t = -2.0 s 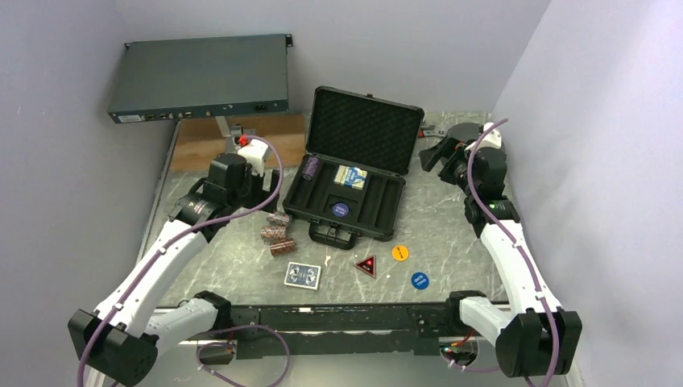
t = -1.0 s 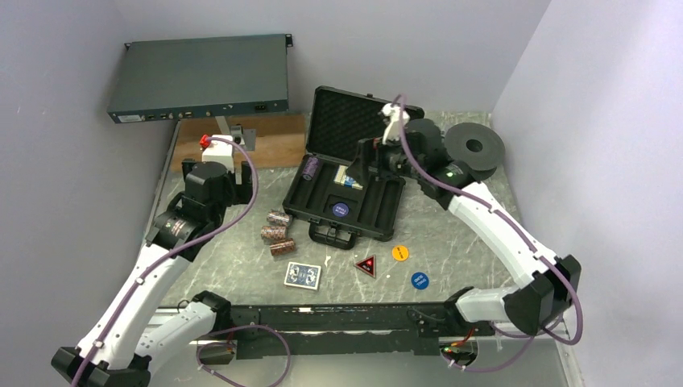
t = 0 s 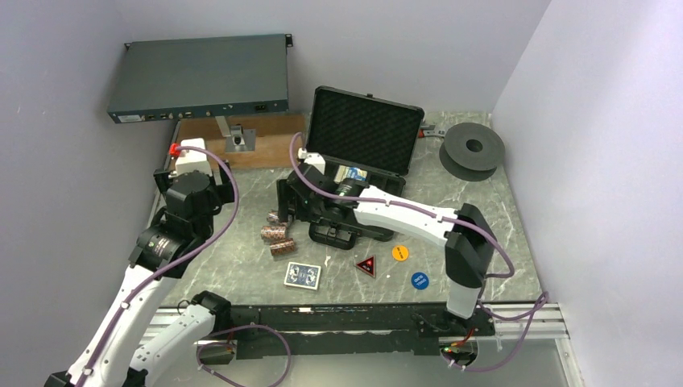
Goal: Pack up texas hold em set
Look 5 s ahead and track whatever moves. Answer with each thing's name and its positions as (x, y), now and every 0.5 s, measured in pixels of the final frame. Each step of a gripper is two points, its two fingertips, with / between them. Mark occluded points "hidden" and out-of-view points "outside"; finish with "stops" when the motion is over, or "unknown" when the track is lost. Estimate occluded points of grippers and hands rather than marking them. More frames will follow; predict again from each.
robot's left gripper: (183, 182)/(223, 177) (183, 185)/(222, 179) (182, 189)/(221, 183) (177, 191)/(217, 183) (161, 198)/(201, 185) (162, 198)/(202, 185) (162, 198)/(202, 185) (162, 198)/(202, 185) (165, 197)/(204, 185) stops
robot's right gripper: (280, 215)/(311, 212) (266, 228)/(298, 223) (264, 236)/(295, 228) (269, 245)/(298, 237) (270, 247)/(297, 240) (267, 249)/(294, 242) (271, 249)/(293, 243) (277, 251)/(298, 242) (279, 244)/(298, 229) (288, 239)/(303, 220) (302, 215)/(312, 194)

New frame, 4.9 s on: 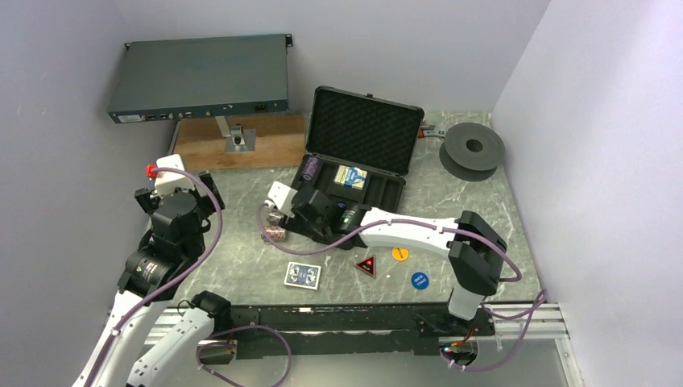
robot's right gripper: (301, 219)/(311, 197) (304, 195)/(313, 174) (304, 200)/(309, 179) (301, 200)/(306, 180) (297, 199)/(303, 179) (296, 204)/(300, 184) (295, 205)/(300, 187) (291, 202)/(299, 177) (285, 186)/(300, 168) (286, 210)/(292, 203) (289, 209)/(293, 205)

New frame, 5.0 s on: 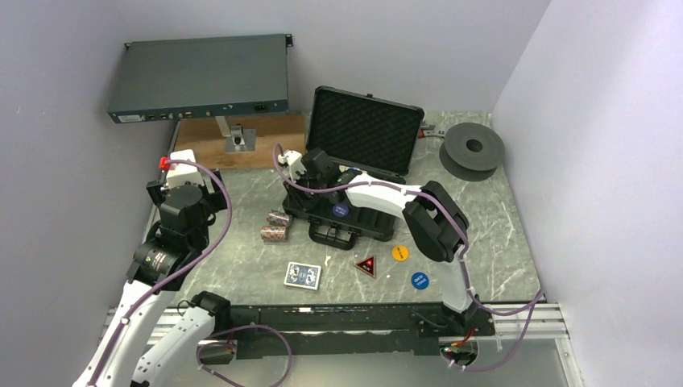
robot's left gripper: (177, 191)/(215, 183) (178, 191)/(216, 183) (178, 191)/(216, 183) (180, 191)/(218, 183) (181, 190)/(218, 183) (189, 186)/(226, 183) (199, 183)/(236, 184) (197, 185)/(234, 185) stops
robot's right gripper: (290, 207)/(293, 204) (292, 207)/(295, 204) (299, 193)/(302, 190) (298, 191)/(309, 178) (308, 189)/(327, 168) (322, 205)/(344, 193) (328, 219)/(354, 207) (313, 261)/(325, 233) (305, 279)/(308, 249) stops

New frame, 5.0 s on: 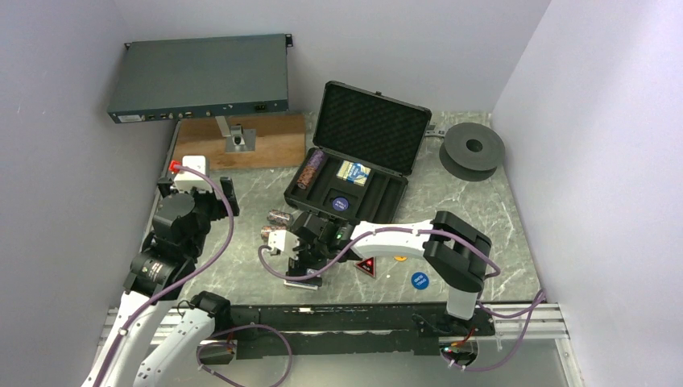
robot's left gripper: (193, 186)/(231, 186) (177, 191)/(217, 185) stops
robot's right gripper: (304, 282)/(306, 251) (300, 284)/(302, 253) (298, 288)/(300, 257) (299, 290)/(301, 260) (301, 287)/(304, 257) (301, 285)/(303, 259) (300, 282)/(302, 261) (296, 274)/(299, 253) (306, 240)/(314, 221) (330, 206)/(341, 188) (342, 204)/(351, 186)

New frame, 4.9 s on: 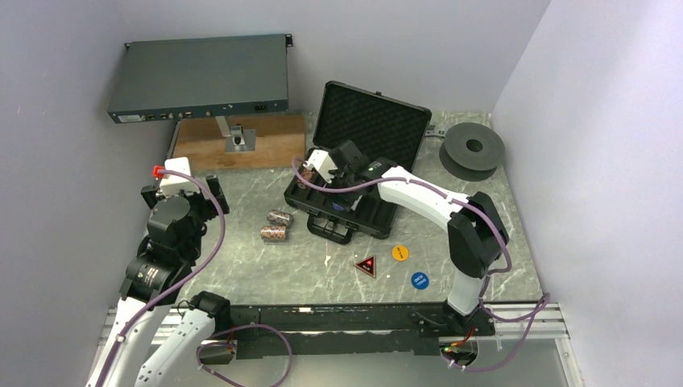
robot's right gripper: (340, 202)/(350, 184) (345, 211)/(352, 193) (344, 211)/(350, 193) (336, 209)/(342, 191) (337, 210)/(343, 192) (338, 210)/(344, 193) (335, 215)/(345, 190) (335, 183)/(358, 161) (374, 175)/(405, 173) (381, 182)/(403, 183) (376, 202)/(380, 202)

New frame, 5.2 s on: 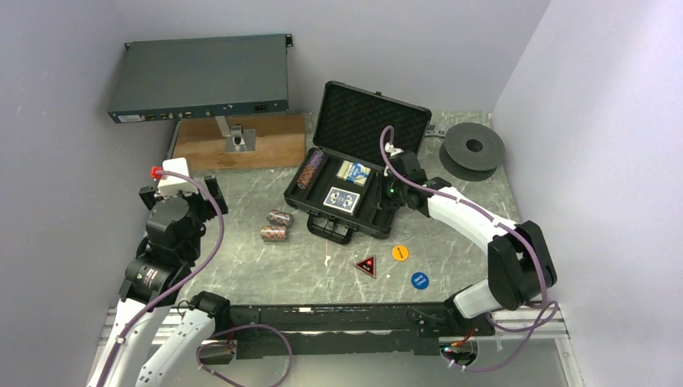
robot's right gripper: (373, 204)/(374, 204) (367, 207)/(367, 207) (363, 209)/(363, 209) (360, 207)/(360, 207) (356, 208)/(356, 208) (357, 208)/(360, 207) (358, 198)/(364, 197) (356, 200)/(358, 200) (353, 202)/(354, 202) (353, 203)/(355, 203) (345, 193)/(349, 192)

